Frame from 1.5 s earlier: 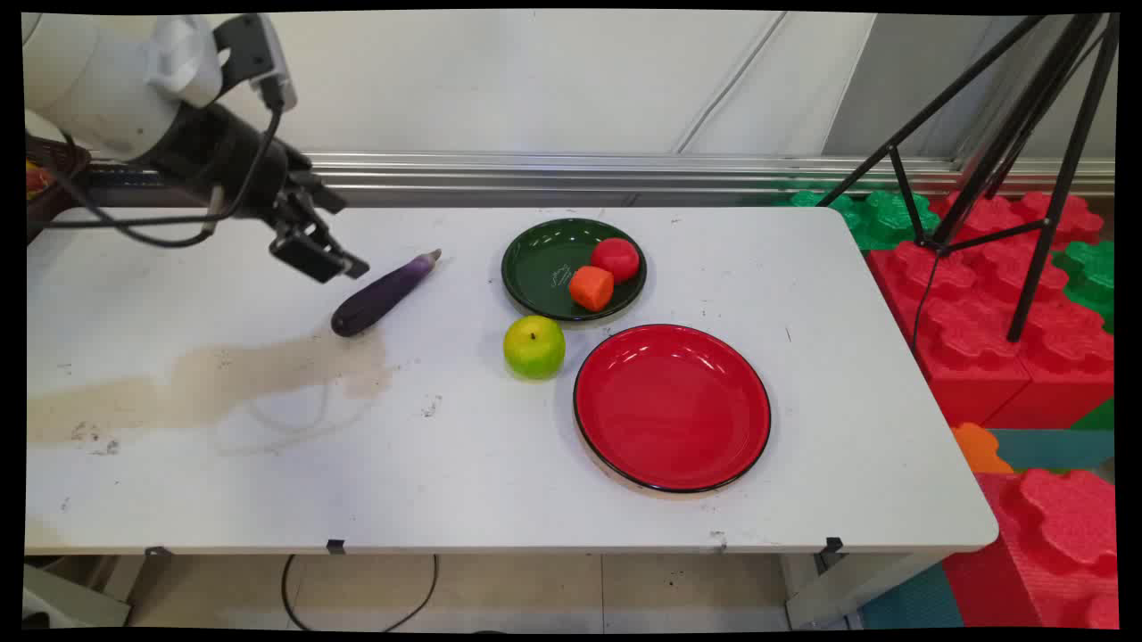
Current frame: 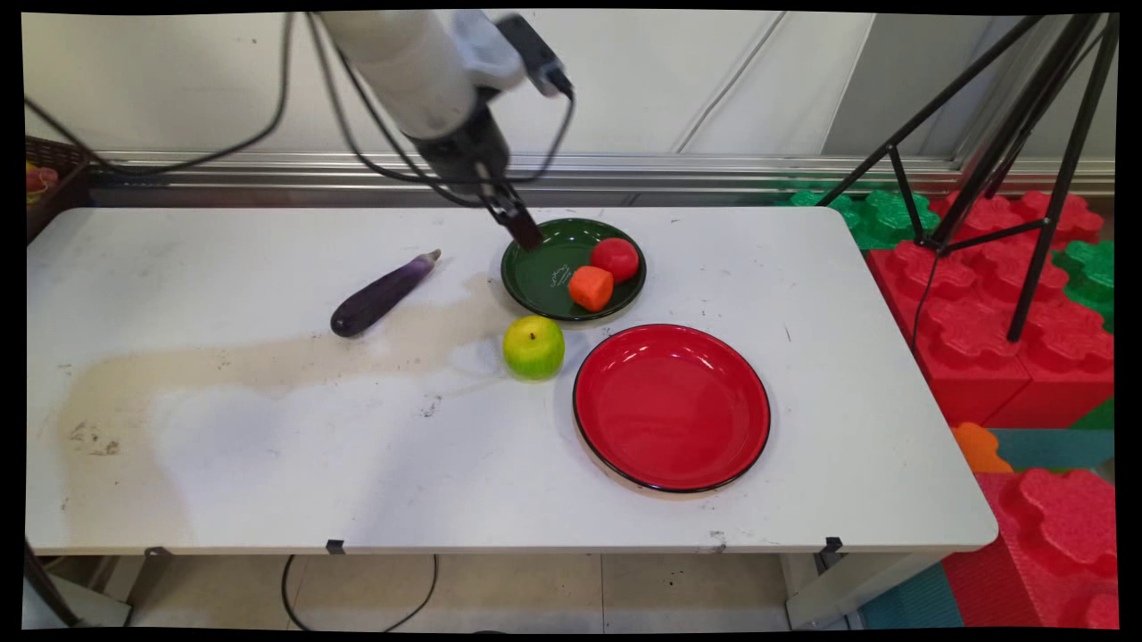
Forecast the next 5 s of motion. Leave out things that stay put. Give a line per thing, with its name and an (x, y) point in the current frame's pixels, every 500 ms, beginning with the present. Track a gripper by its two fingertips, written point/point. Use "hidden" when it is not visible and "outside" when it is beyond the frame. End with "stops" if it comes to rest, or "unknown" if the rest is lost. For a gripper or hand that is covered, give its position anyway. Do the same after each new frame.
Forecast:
orange cube: (591, 287) (591, 287) (591, 287) (592, 285) (593, 283) (599, 275) (621, 241) (643, 207) (660, 241) (654, 294) (638, 340)
black robot gripper: (534, 244)/(521, 214) (584, 269)/(570, 239) (614, 288)/(588, 258) (616, 291)/(591, 263) (615, 291)/(591, 265) (617, 285)/(595, 261) (635, 255)/(617, 226) (653, 225)/(638, 192) (669, 261)/(653, 226) (670, 312)/(650, 278) (661, 354)/(637, 324)

